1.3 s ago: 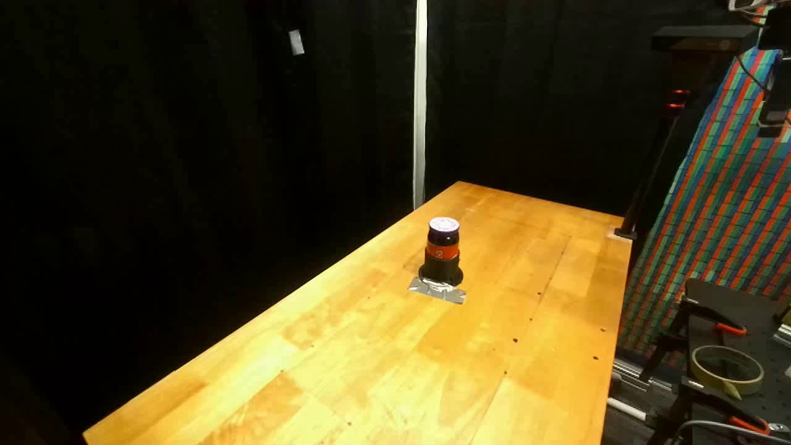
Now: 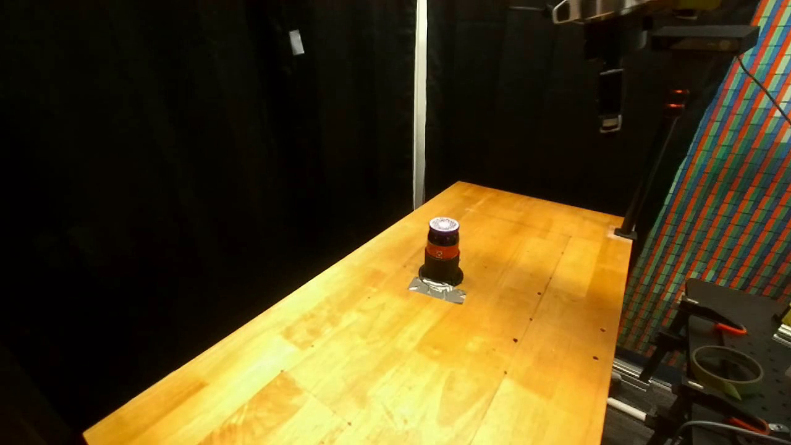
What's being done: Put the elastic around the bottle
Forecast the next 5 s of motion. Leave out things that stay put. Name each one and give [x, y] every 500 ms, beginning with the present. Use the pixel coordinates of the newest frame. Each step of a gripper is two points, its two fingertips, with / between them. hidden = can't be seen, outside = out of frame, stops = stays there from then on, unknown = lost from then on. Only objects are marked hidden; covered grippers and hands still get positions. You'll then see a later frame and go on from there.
thin elastic band: [609, 129] [508, 144] [445, 171] [429, 200] [430, 210] [431, 220] [431, 225] [431, 221] [431, 219] [441, 228] [450, 226]
gripper: [612, 119]/[611, 138] [510, 137]/[495, 153] [454, 168]/[435, 183] [441, 195]/[421, 209] [449, 215]/[427, 228] [446, 225]/[425, 237] [442, 222]/[420, 234] [437, 214]/[416, 226] [445, 215]/[424, 228] [453, 225]/[433, 240] [468, 223]/[448, 238]

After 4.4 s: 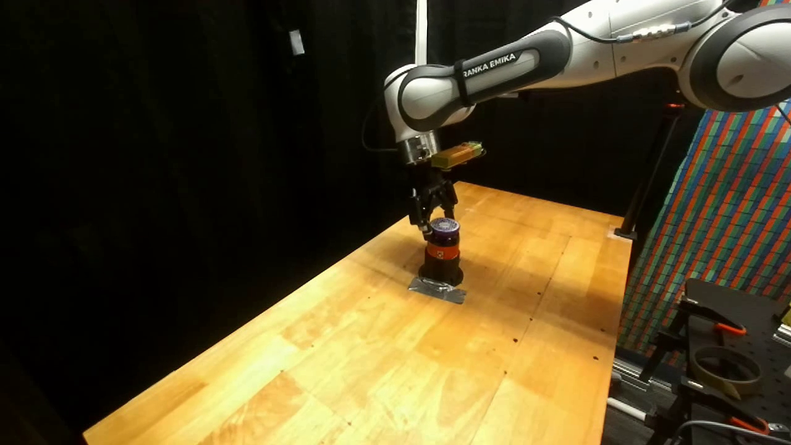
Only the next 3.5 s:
thin elastic band: [439, 229] [449, 225] [453, 235] [452, 240] [452, 236] [454, 233] stops
gripper: [452, 225]/[431, 239] [464, 222]/[445, 237] [478, 236]/[459, 252] [469, 245]/[458, 255] [471, 241]/[470, 242] [474, 234]/[473, 236] [480, 240]/[480, 242] [480, 224]/[479, 226]

